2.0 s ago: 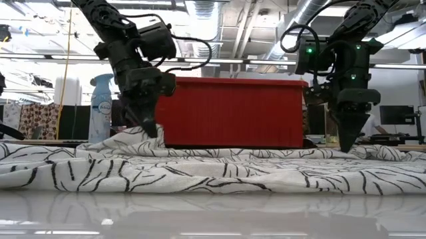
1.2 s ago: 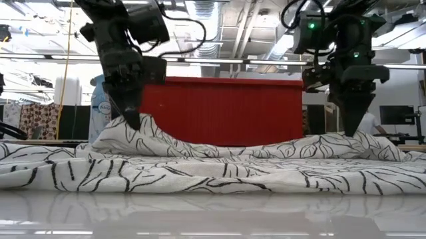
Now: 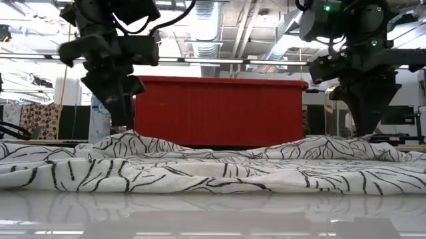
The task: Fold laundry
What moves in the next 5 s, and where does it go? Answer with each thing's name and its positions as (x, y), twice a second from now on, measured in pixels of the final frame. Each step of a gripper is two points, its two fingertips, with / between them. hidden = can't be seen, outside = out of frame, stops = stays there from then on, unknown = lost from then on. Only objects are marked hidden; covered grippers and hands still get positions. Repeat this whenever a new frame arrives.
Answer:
robot's left gripper: (134, 123)/(129, 120) (163, 109)/(160, 105) (169, 130)/(168, 129) (167, 142)/(167, 141) (164, 143)/(164, 143) (153, 144)/(153, 144) (141, 145)/(141, 145) (147, 145)/(147, 145) (147, 145)/(147, 145) (149, 145)/(149, 145) (134, 145)/(131, 143)
robot's right gripper: (371, 134)/(365, 135) (368, 133)/(358, 135) (363, 133)/(354, 135) (363, 132)/(354, 135) (363, 133)/(354, 135) (364, 133)/(355, 135) (356, 132)/(346, 134) (357, 145)/(347, 145) (357, 148)/(355, 148) (373, 143)/(371, 143) (379, 143)/(371, 144)

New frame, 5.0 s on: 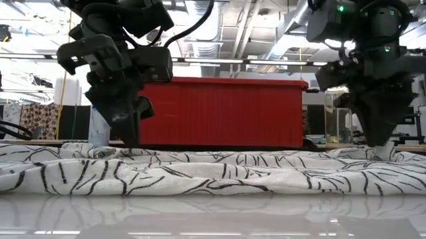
white leaf-patterned cloth: (214, 171) (214, 171) (214, 171) (214, 171) (214, 171) (214, 171) (215, 172) (216, 172) (213, 166) (213, 161) (213, 160)
robot's left gripper: (134, 145)/(131, 143) (134, 135)/(132, 126) (122, 146)/(118, 147) (68, 140)/(60, 135) (133, 103)/(136, 97) (136, 138)/(137, 137) (141, 139)/(141, 138) (140, 155)/(140, 155) (140, 161)/(140, 161) (150, 150)/(150, 150) (165, 109)/(165, 109)
robot's right gripper: (379, 143)/(371, 144) (346, 127)/(343, 127) (332, 128)/(331, 128) (335, 129)/(333, 129) (338, 149)/(338, 148) (338, 148)/(339, 148) (363, 150)/(363, 150) (404, 163)/(405, 162) (420, 160)/(420, 160) (377, 152)/(378, 152) (352, 143)/(354, 143)

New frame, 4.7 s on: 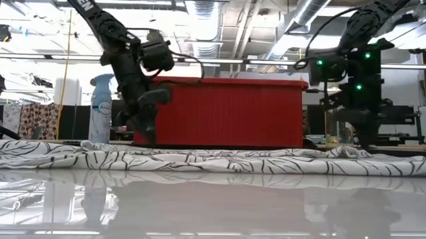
robot's left gripper: (155, 140)/(155, 140) (169, 67)/(169, 67) outside (40, 3)/outside (3, 78)/outside outside outside outside outside outside (11, 136)/(11, 136)
robot's right gripper: (367, 147)/(367, 147) (336, 127)/(337, 127) (415, 68)/(405, 73) outside/(422, 88) outside outside outside outside outside outside outside

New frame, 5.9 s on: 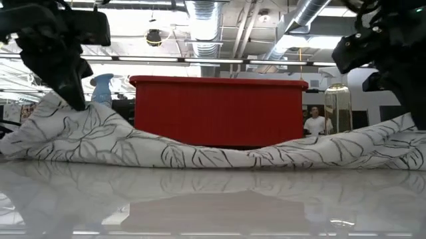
white leaf-patterned cloth: (217, 153) (222, 148) (228, 143) (231, 139) (231, 143) (230, 148) (230, 152) stops
robot's left gripper: (84, 106)/(84, 106) (101, 101)/(101, 101) (114, 103)/(114, 103) (120, 104)/(120, 104) (133, 103)/(133, 103) (130, 114)/(130, 114) (135, 110)/(137, 110) (154, 110)/(155, 109) (148, 132)/(149, 132) stops
robot's right gripper: outside/(425, 131) (398, 129)/(397, 129) (378, 117)/(378, 117) (371, 121)/(371, 122) (363, 122)/(363, 123) (367, 127)/(365, 129) (354, 136)/(350, 139) (319, 134)/(313, 134) (316, 138)/(309, 136) (316, 153)/(309, 149) (315, 150)/(308, 145)

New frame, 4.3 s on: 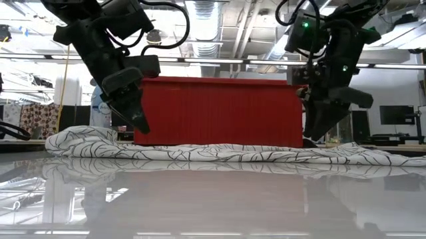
robot's left gripper: (148, 132)/(149, 132) (146, 133)/(147, 133) (143, 134)/(144, 135) (143, 134)/(144, 134) (143, 134)/(144, 134) (143, 134)/(144, 135) (141, 136)/(141, 136) (141, 136)/(141, 136) (156, 109)/(156, 106) (135, 114)/(132, 110) (129, 121)/(128, 121)
robot's right gripper: (314, 142)/(308, 138) (320, 157)/(313, 152) (311, 147)/(305, 143) (313, 149)/(307, 144) (308, 141)/(305, 135) (309, 142)/(304, 138) (310, 153)/(305, 148) (313, 146)/(309, 140) (327, 93)/(322, 98) (403, 113)/(398, 111) (414, 141)/(414, 141)

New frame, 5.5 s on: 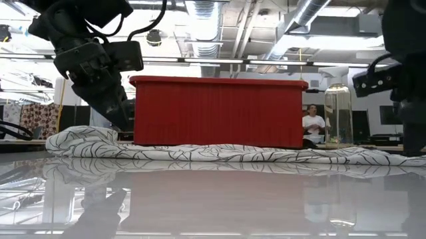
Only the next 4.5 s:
robot's left gripper: (128, 129)/(128, 129) (121, 136)/(121, 136) (105, 156)/(105, 156) (88, 163)/(88, 163) (78, 167)/(78, 167) (136, 109)/(136, 109) (105, 137)/(105, 137) (82, 140)/(82, 140) (114, 101)/(114, 101) (178, 61)/(178, 61)
robot's right gripper: (411, 154)/(411, 154) (414, 165)/(414, 165) (415, 166)/(415, 165) outside outside outside (370, 121)/(370, 121) (381, 151)/(381, 150) (381, 157)/(381, 157) (379, 114)/(380, 114)

